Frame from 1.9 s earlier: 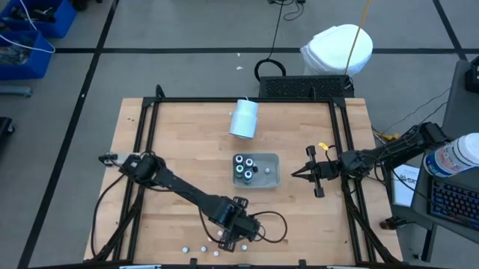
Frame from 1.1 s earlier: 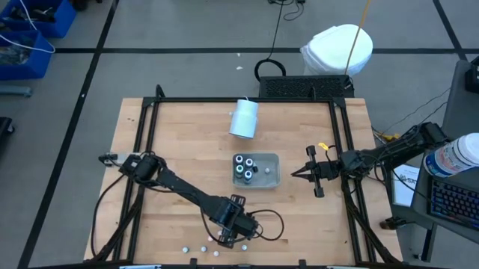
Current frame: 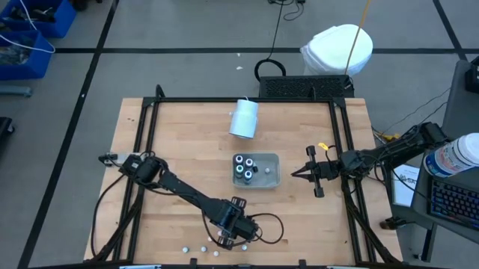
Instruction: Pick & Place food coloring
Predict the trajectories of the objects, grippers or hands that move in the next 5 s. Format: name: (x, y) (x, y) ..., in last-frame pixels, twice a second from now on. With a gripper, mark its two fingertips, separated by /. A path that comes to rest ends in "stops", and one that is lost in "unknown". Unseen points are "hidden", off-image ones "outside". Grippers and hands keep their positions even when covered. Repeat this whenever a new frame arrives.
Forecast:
robot's left gripper: (238, 221)/(236, 229) (237, 224)/(236, 226) (245, 219)/(244, 221) (268, 174)/(267, 177) (270, 160)/(270, 162) (270, 161)/(270, 163) (227, 190)/(227, 193) (195, 230)/(194, 236) (186, 243)/(185, 260) stops

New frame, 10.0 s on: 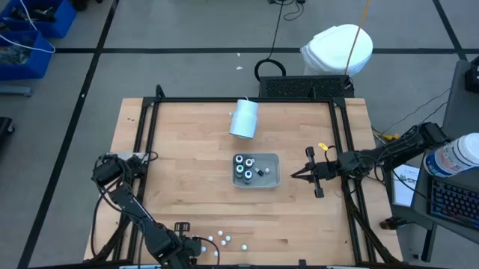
robot's left gripper: (187, 250)/(186, 254) (191, 251)/(190, 256) (199, 253)/(199, 258) stops

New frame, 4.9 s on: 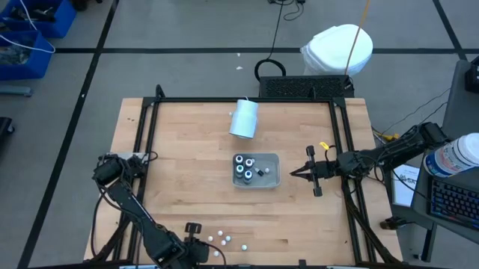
robot's left gripper: (202, 251)/(201, 256) (203, 250)/(202, 255) (203, 250)/(202, 255) (203, 250)/(202, 255) (205, 248)/(204, 253) (220, 233)/(219, 238) (245, 208)/(245, 213) (266, 165)/(266, 170) (270, 151)/(270, 155) (267, 154)/(267, 158) (268, 164)/(267, 168)

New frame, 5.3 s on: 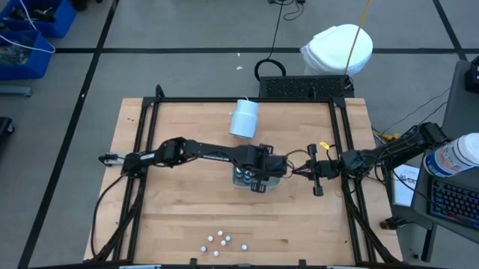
robot's left gripper: (268, 168)/(267, 172) (266, 169)/(265, 173) (263, 173)/(261, 177) (262, 174)/(260, 177) (263, 174)/(261, 178) (269, 166)/(265, 177) (228, 172)/(227, 181) (194, 196)/(194, 196) (200, 188)/(200, 188) (201, 178)/(201, 178) (201, 176)/(201, 178)
robot's right gripper: (291, 172)/(291, 172) (291, 172)/(291, 172) (291, 172)/(291, 172) (291, 172)/(291, 172) (291, 172)/(291, 172) (291, 172)/(291, 172) (291, 172)/(291, 172) (290, 173)/(290, 173) (289, 177)/(289, 177) (283, 188)/(283, 188) (251, 222)/(251, 222)

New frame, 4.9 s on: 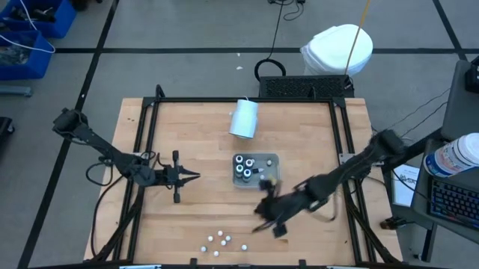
white-capped food coloring bottle: (244, 247) (244, 247) hidden hidden hidden hidden hidden hidden (254, 167) hidden hidden
robot's right gripper: (254, 212)/(254, 212) (241, 244)/(240, 241) (241, 257)/(234, 246) (247, 253)/(241, 245) (246, 253)/(240, 245) (245, 252)/(241, 247) (243, 251)/(242, 249) (249, 219)/(248, 217) (260, 167)/(260, 165) (257, 166)/(257, 164) (256, 169)/(256, 166)

